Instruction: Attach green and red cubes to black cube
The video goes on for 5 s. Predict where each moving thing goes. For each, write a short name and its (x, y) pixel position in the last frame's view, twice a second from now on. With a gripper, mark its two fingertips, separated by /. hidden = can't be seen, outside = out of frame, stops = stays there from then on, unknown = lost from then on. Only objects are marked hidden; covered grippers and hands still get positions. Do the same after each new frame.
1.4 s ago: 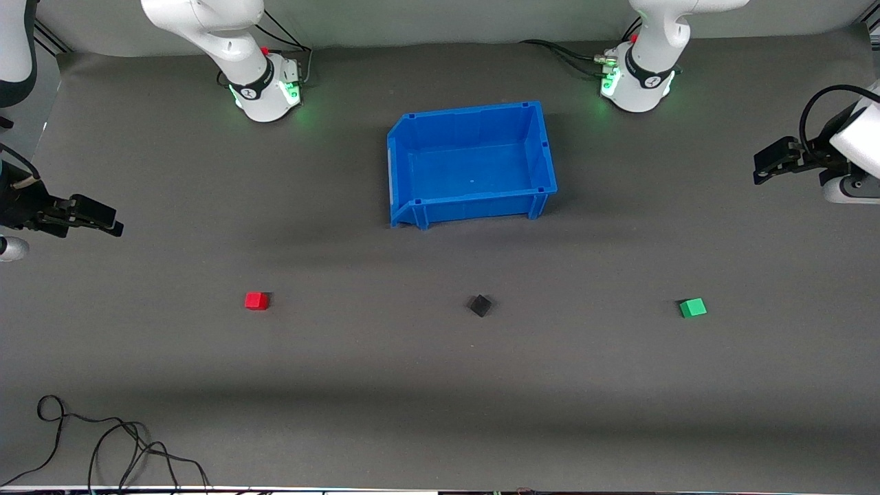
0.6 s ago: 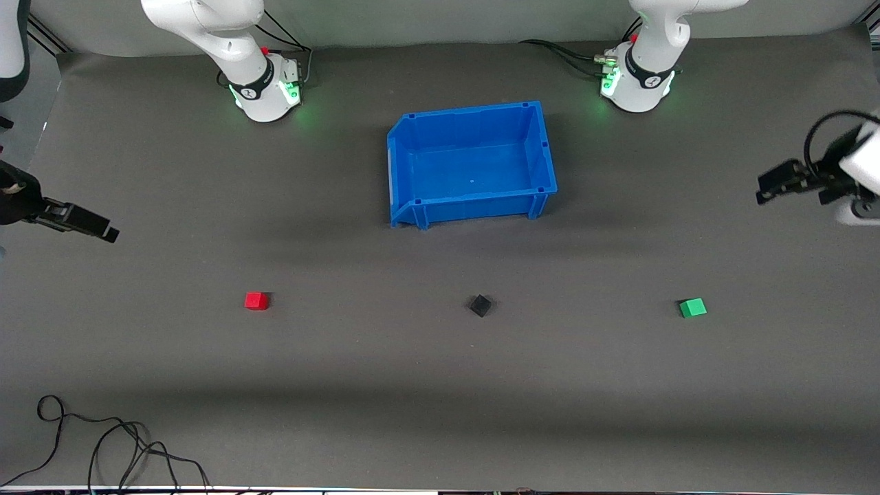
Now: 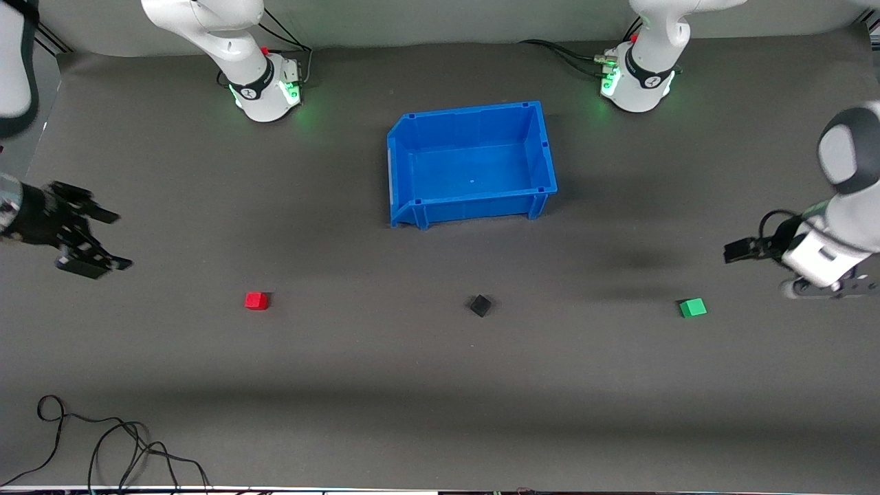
red cube: (256, 301) (256, 301) (256, 301) (256, 301) (256, 302) (256, 306) (264, 310) (305, 312) (381, 311) (425, 306) (439, 309)
green cube: (693, 308) (693, 308) (693, 308) (693, 308) (692, 308) (692, 309) (696, 310) (672, 307) (604, 305) (543, 303) (513, 300)
robot's left gripper: (726, 259)/(772, 257) (706, 289)/(748, 285) (690, 296)/(727, 292) (678, 319)/(710, 312) (681, 318)/(706, 313) (684, 317)/(698, 314) (696, 319)/(710, 313) (670, 318)/(680, 306) (604, 316)/(607, 300) (540, 310)/(539, 295) (512, 308)/(508, 295)
robot's right gripper: (118, 222)/(130, 264) (185, 265)/(188, 306) (231, 287)/(228, 324) (251, 289)/(247, 325) (255, 290)/(253, 316) (252, 299)/(251, 315) (260, 302)/(259, 318) (300, 306)/(298, 323) (385, 302)/(381, 319) (430, 297)/(424, 312) (444, 301)/(436, 316)

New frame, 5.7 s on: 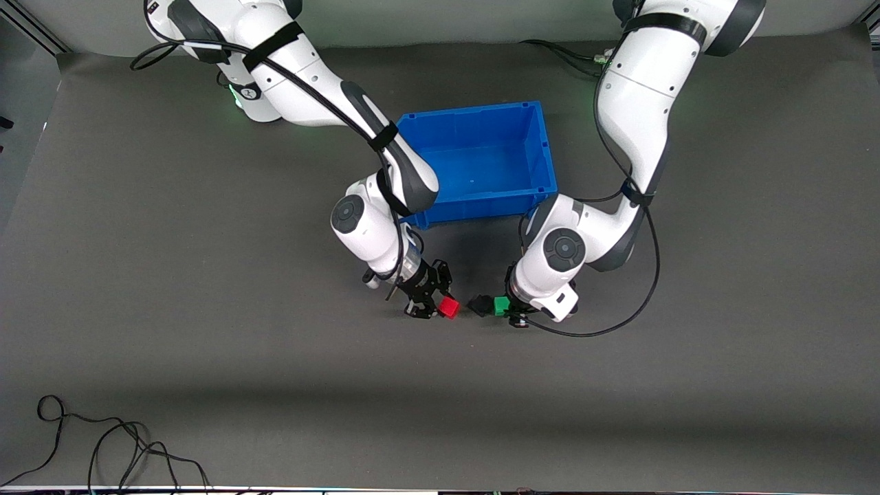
robot's left gripper: (506, 315)/(505, 300) (500, 319)/(500, 305) (496, 318)/(496, 304) (493, 318)/(493, 304) (493, 318)/(493, 304) (493, 318)/(493, 303) (507, 328)/(510, 292) (576, 321)/(595, 286) (654, 294)/(687, 265) (672, 279)/(716, 259) (721, 242)/(775, 237)
robot's right gripper: (450, 301)/(442, 315) (452, 300)/(444, 314) (453, 300)/(446, 314) (452, 303)/(448, 317) (458, 303)/(454, 317) (458, 298)/(453, 318) (452, 291)/(447, 326) (379, 292)/(390, 329) (272, 275)/(302, 305) (128, 255)/(169, 269) (66, 232)/(114, 236)

